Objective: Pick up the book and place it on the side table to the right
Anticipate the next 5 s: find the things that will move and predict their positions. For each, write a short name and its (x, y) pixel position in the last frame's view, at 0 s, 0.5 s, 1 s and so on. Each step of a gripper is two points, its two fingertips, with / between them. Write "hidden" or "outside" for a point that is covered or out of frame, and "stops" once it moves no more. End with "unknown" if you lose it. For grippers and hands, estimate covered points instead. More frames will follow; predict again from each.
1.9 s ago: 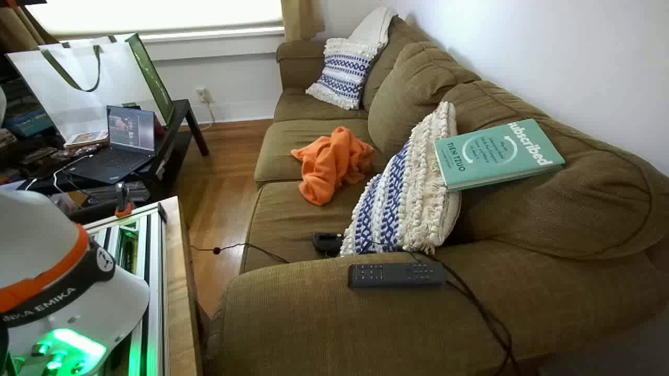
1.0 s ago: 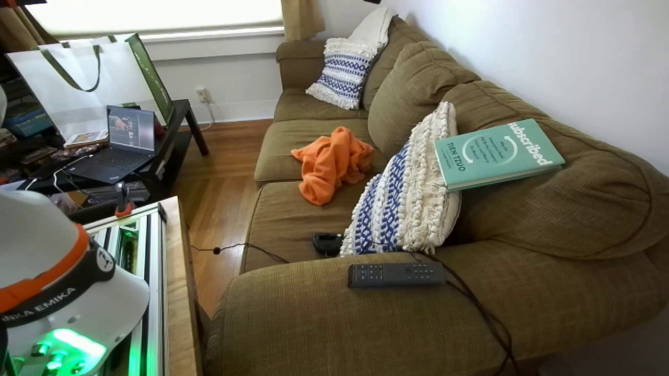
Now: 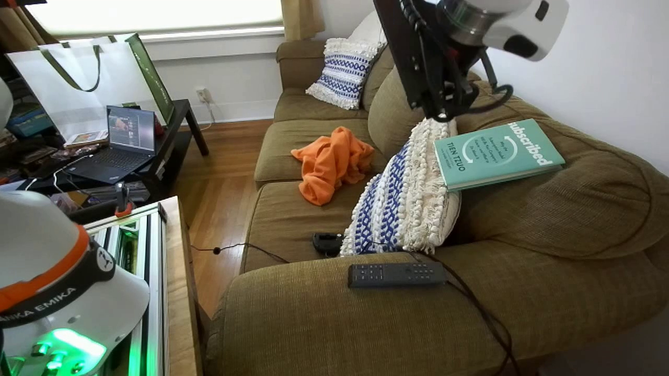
teal hardcover book: (497, 154) (497, 154) (497, 154) hidden hidden (497, 154) (497, 154) (497, 149) (502, 127) (560, 125) hidden
gripper: (437, 113)/(420, 70) (434, 134)/(417, 93) (437, 133)/(421, 92) (442, 163)/(430, 124) (458, 184)/(448, 146) (473, 192)/(464, 156) (471, 190)/(465, 156) (479, 175)/(480, 151) (482, 145)/(485, 133) (546, 136)/(554, 121) (647, 181)/(664, 166)

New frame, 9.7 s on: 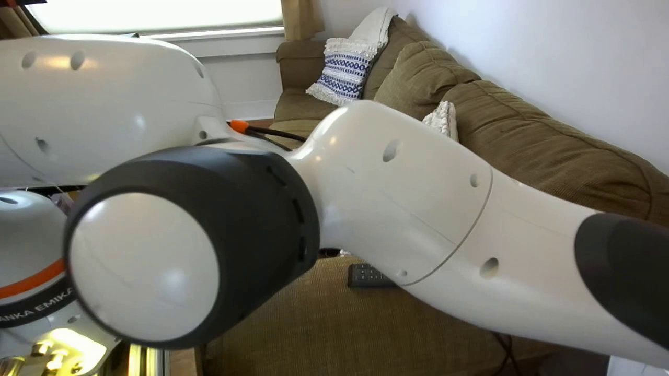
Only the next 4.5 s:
gripper: outside outside outside outside outside outside outside outside (636, 280)/(585, 212) (563, 270)/(514, 212)

